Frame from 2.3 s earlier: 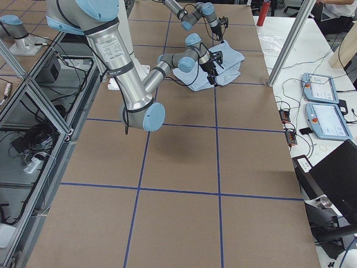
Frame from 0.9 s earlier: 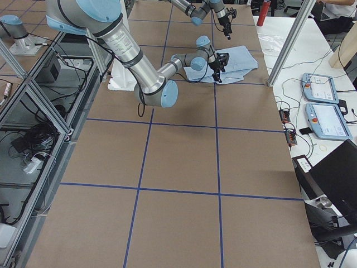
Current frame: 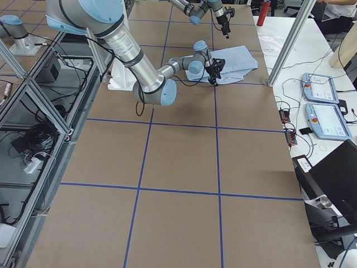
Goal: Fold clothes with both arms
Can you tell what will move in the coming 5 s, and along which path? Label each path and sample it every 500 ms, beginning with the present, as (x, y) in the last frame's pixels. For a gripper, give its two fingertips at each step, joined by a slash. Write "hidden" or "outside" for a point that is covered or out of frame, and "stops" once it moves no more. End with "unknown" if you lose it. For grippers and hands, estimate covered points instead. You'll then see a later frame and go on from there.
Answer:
light blue shirt: (221, 65) (221, 65) (221, 64) (219, 68) (216, 72) (214, 77) stops
robot's left gripper: (229, 33)/(228, 39) (229, 33)/(228, 39) (229, 33)/(228, 39) (229, 33)/(227, 39) (229, 33)/(227, 39) (229, 33)/(227, 39) (228, 33)/(227, 39) (223, 33)/(220, 38) (216, 29)/(213, 34) stops
robot's right gripper: (220, 79)/(217, 86) (220, 78)/(217, 84) (220, 78)/(218, 84) (220, 78)/(219, 79) (215, 81)/(215, 81) (203, 88)/(203, 89) (204, 84)/(202, 90) (204, 69)/(203, 77) (194, 69)/(196, 76) (187, 73)/(191, 78) (182, 78)/(186, 82)

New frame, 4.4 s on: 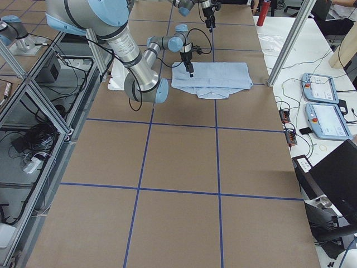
robot's right gripper: (188, 72)/(192, 77) (183, 77)/(187, 81) (181, 79)/(186, 83) (180, 80)/(185, 85) (179, 83)/(184, 87) (180, 81)/(183, 85) (181, 82)/(181, 82) (181, 81)/(181, 81) (182, 85)/(182, 85) (179, 92)/(179, 92) (182, 89)/(181, 94)

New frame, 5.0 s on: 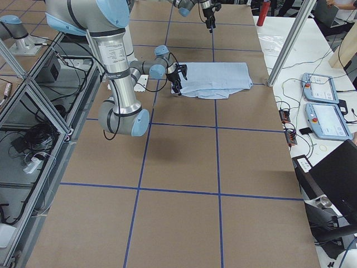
robot's right gripper: (181, 89)/(181, 95) (185, 82)/(185, 90) (184, 85)/(187, 91) (185, 87)/(189, 93) (190, 91)/(195, 96) (194, 95)/(199, 100) (193, 87)/(197, 94) (195, 81)/(198, 88) (193, 86)/(197, 91) (197, 89)/(201, 94) (204, 98)/(208, 103)

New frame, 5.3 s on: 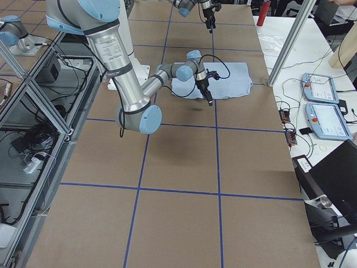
robot's left gripper: (214, 29)/(211, 34) (213, 30)/(211, 34) (197, 42)/(197, 45) (185, 53)/(186, 57) (182, 57)/(182, 61) (179, 60)/(179, 64) (177, 61)/(177, 65) (177, 63)/(177, 66) (176, 64)/(176, 67) stops
robot's right gripper: (206, 100)/(211, 105) (207, 85)/(209, 94) (205, 79)/(205, 90) (205, 79)/(204, 90) stops

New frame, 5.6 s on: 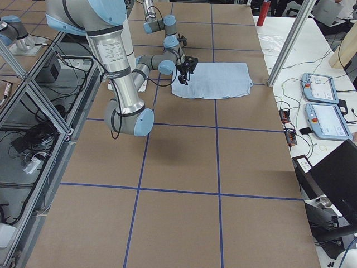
light blue shirt: (211, 80) (211, 80) (211, 80) (211, 80) (211, 80) (211, 80) (211, 80) (210, 80) (209, 79) (201, 77) (193, 75)
robot's left gripper: (176, 66)/(176, 66) (176, 66)/(176, 66) (176, 66)/(176, 66) (176, 66)/(176, 66) (176, 65)/(176, 66) (177, 65)/(177, 65) (177, 65)/(177, 65) (176, 65)/(176, 65) (175, 62)/(175, 62) (170, 50)/(170, 50) (167, 44)/(167, 44)
robot's right gripper: (192, 74)/(187, 84) (181, 76)/(174, 82) (178, 77)/(171, 83) (177, 80)/(170, 85) (177, 80)/(170, 85) (177, 81)/(171, 85) (177, 81)/(173, 84) (176, 82)/(176, 82) (177, 77)/(177, 77) (167, 66)/(167, 66) (168, 60)/(168, 61)

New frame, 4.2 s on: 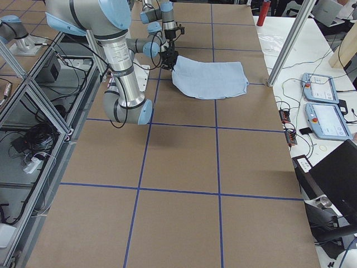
light blue shirt: (209, 79) (194, 76) (196, 76) (202, 76) (208, 76) (209, 77) stops
robot's left gripper: (174, 58)/(174, 58) (166, 44)/(166, 44) (174, 45)/(174, 45) (198, 43)/(198, 43) (219, 47)/(219, 47) (227, 57)/(227, 57) (228, 58)/(228, 60) (227, 49)/(227, 53) (226, 42)/(225, 48) stops
robot's right gripper: (174, 72)/(174, 72) (165, 62)/(165, 62) (176, 59)/(176, 59) (198, 60)/(198, 60) (216, 63)/(216, 63) (223, 69)/(223, 70) (227, 68)/(226, 71) (228, 60)/(225, 70) (223, 65)/(222, 74) (218, 73)/(218, 83) (214, 76)/(214, 84)

